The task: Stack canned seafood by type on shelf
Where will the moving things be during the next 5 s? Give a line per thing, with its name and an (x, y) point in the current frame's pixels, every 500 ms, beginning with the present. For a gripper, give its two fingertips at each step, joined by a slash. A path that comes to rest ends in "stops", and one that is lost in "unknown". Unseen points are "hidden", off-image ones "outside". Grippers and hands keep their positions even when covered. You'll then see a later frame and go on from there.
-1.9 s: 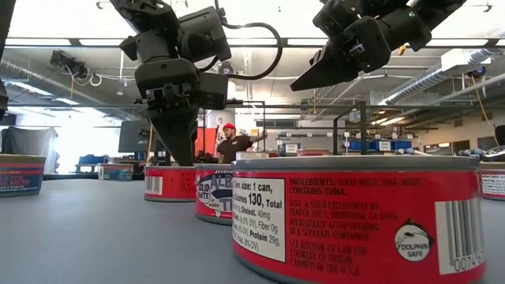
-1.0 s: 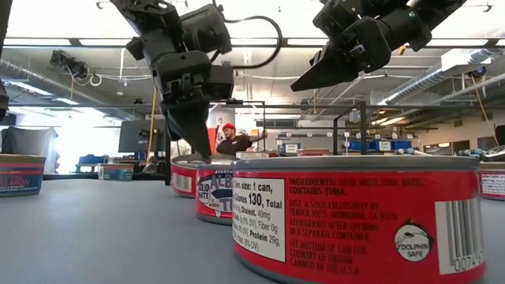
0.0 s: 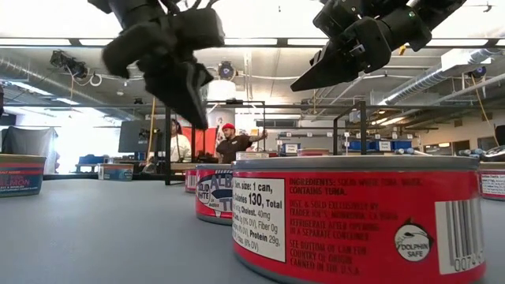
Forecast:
red tuna can: (211, 181) (211, 181) (213, 181) (217, 168) (222, 160) (226, 159) (226, 155) (224, 154) (222, 158) (221, 165) (219, 175)
robot's left gripper: (205, 131)/(202, 131) (201, 165)/(194, 169) (203, 180)/(200, 182) (206, 154)/(206, 154) (221, 133)/(221, 132) (228, 133)/(228, 133) (229, 118)/(229, 118) (228, 120)/(228, 120) (229, 117)/(229, 117) (224, 134)/(224, 134) (222, 144)/(220, 142)

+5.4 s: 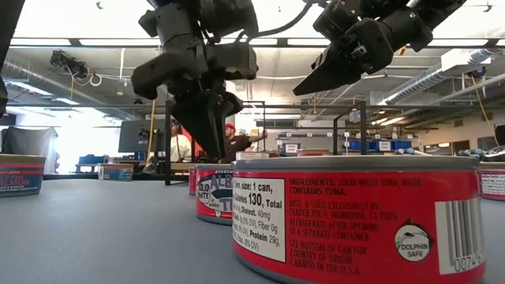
red tuna can: (217, 182) (214, 182) (211, 182) (217, 179) (226, 176) (235, 172) (242, 175) (248, 178) (252, 180) (251, 177) (250, 173)
robot's left gripper: (222, 160)/(216, 160) (219, 169)/(214, 168) (219, 161)/(214, 159) (211, 179)/(204, 178) (213, 176)/(213, 176) (248, 91)/(248, 91) (249, 105)/(249, 105) (252, 107)/(252, 107) (230, 114)/(230, 114) stops
robot's right gripper: (296, 92)/(296, 92) (296, 91)/(296, 92) (296, 92)/(296, 92) (296, 92)/(296, 92) (296, 92)/(296, 92) (296, 92)/(296, 92) (300, 95)/(300, 96) (289, 118)/(288, 119) (272, 151)/(272, 153) (272, 167)/(273, 172) (268, 173)/(269, 174)

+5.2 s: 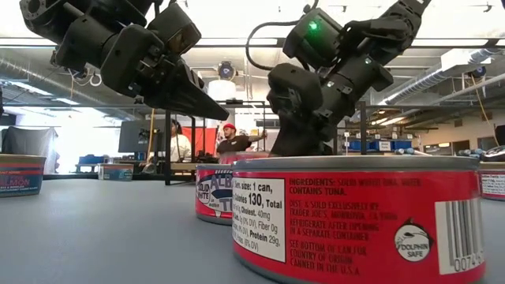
red tuna can: (249, 171) (258, 160) (257, 160) (257, 161) (259, 161) stops
robot's left gripper: (226, 115)/(226, 115) (228, 114)/(228, 114) (215, 147)/(215, 147) (237, 148)/(237, 148) (237, 109)/(235, 109) (220, 136)/(220, 136) (251, 159)/(251, 159) (277, 134)/(277, 134) (249, 114)/(248, 113) (250, 127)/(247, 126) (254, 140)/(250, 141)
robot's right gripper: (270, 175)/(271, 176) (278, 184)/(278, 184) (279, 184)/(281, 186) (270, 176)/(272, 178) (280, 147)/(284, 152) (267, 121)/(282, 139) (265, 118)/(286, 139) (279, 132)/(291, 136) (280, 133)/(288, 133) stops

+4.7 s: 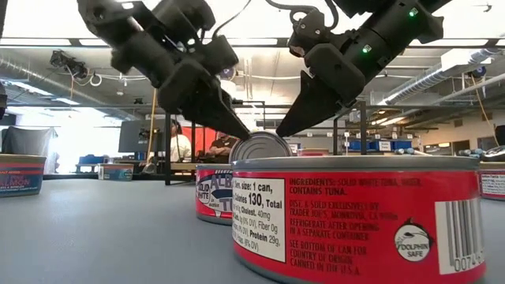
red tuna can: (261, 161) (262, 161) (246, 148) (217, 126) (214, 141) (219, 150) (221, 149) (216, 152) (216, 157) stops
robot's left gripper: (251, 138)/(248, 138) (255, 142)/(250, 144) (249, 115)/(247, 119) (216, 102)/(218, 111) (216, 129)/(216, 139) (225, 136)/(225, 146) (224, 136)/(224, 146) (222, 139)/(221, 153) (224, 142)/(224, 155) stops
robot's right gripper: (281, 134)/(287, 133) (282, 134)/(287, 134) (293, 117)/(294, 119) (328, 124)/(328, 124) stops

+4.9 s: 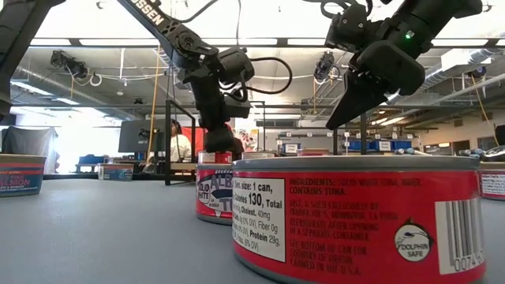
robot's left gripper: (222, 145)/(224, 153) (238, 131)/(241, 139) (264, 127)/(265, 127) (269, 130)/(269, 130) (264, 152)/(264, 152) (269, 152)/(269, 152) (280, 144)/(280, 144) (297, 127)/(297, 127) (258, 81)/(258, 81) (206, 78)/(206, 78) (129, 94)/(129, 94)
robot's right gripper: (331, 127)/(331, 127) (331, 128)/(331, 128) (328, 127)/(328, 127) (310, 117)/(310, 117) (314, 128)/(314, 128) (315, 128)/(315, 128) (315, 128)/(315, 128) (316, 128)/(316, 128) (306, 111)/(306, 111) (310, 111)/(310, 112) (311, 121)/(311, 121)

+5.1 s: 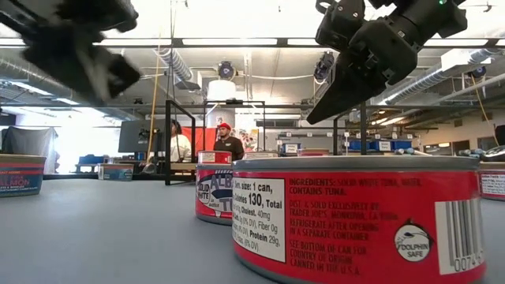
blue salmon can: (5, 176) (5, 176) (5, 176) (18, 176) (29, 176) (29, 176) (29, 176) (63, 176) (114, 157) (172, 130) (233, 118)
robot's left gripper: (98, 103)/(98, 103) (4, 131)/outside outside (6, 163)/(5, 163) (82, 99)/(82, 99) (60, 131)/(49, 130) (34, 163)/(18, 168) (49, 166)/(49, 166) (101, 133)/(101, 133) (166, 109)/(166, 109) (225, 90)/(225, 90)
robot's right gripper: (311, 121)/(311, 121) (311, 121)/(310, 121) (311, 121)/(310, 121) (311, 121)/(311, 121) (312, 123)/(312, 123) (315, 125)/(314, 126) (315, 125)/(314, 126) (315, 125)/(314, 126) (316, 127)/(316, 127) (329, 126)/(327, 126) (320, 105)/(315, 103)

